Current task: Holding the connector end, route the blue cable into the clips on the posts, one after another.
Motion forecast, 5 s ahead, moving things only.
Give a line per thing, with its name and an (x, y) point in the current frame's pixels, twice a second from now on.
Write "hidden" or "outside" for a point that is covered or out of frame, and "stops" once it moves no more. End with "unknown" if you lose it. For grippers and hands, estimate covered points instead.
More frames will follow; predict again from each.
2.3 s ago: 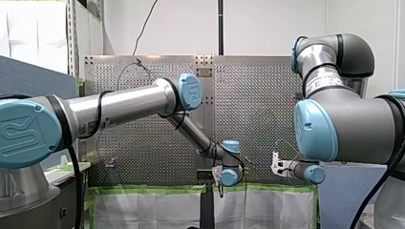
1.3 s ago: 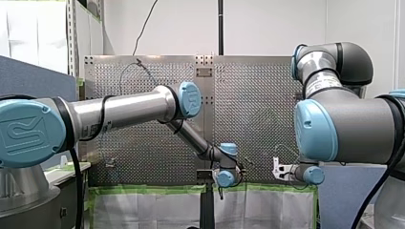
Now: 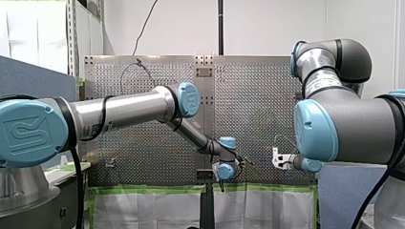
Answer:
robot's left gripper: (241, 160) (241, 163) (242, 161) (243, 176) (244, 173) (251, 166) (252, 165) (251, 165) (250, 167) (253, 162) (248, 145)

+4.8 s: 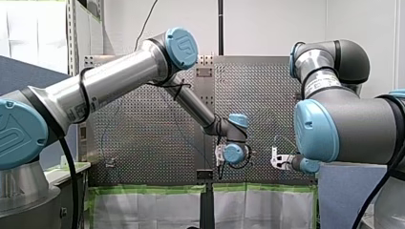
blue cable: (177, 124) (177, 124) (177, 124) (177, 124) (177, 124) (178, 123) (181, 119) (184, 115) stops
robot's left gripper: (249, 152) (244, 137) (233, 128) (228, 118) (218, 109) (208, 99) (203, 110) (193, 135) (181, 148) (179, 145) (180, 139)
robot's right gripper: (280, 161) (279, 162) (279, 162) (279, 162) (280, 163) (282, 164) (283, 156) (285, 141) (283, 124) (280, 124) (277, 124)

